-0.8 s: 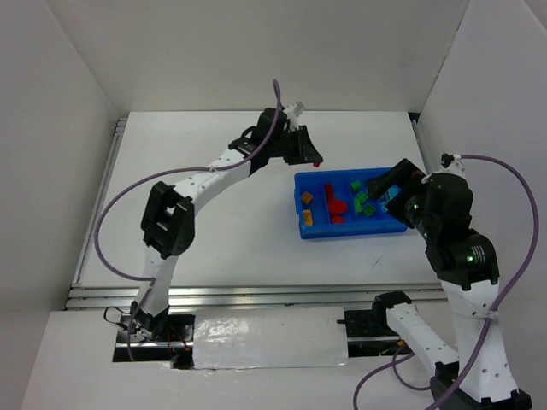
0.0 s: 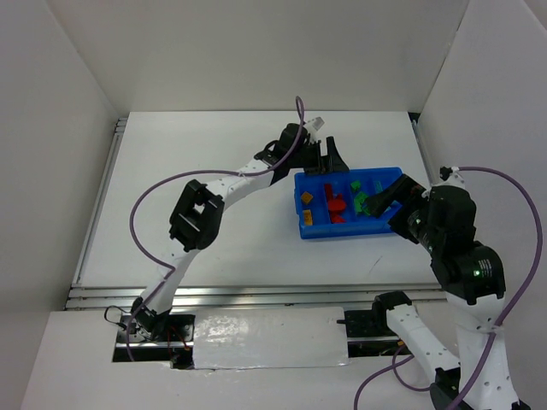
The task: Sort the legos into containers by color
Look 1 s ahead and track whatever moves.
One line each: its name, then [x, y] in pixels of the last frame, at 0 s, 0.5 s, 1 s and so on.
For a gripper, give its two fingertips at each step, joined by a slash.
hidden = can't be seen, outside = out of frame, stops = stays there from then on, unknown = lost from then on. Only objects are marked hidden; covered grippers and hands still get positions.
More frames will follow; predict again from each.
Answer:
robot's left gripper: [329, 172]/[347, 170] [226, 132]/[257, 126] [93, 208]/[131, 191]
robot's right gripper: [368, 198]/[393, 215] [372, 197]/[401, 209] [401, 222]/[436, 228]

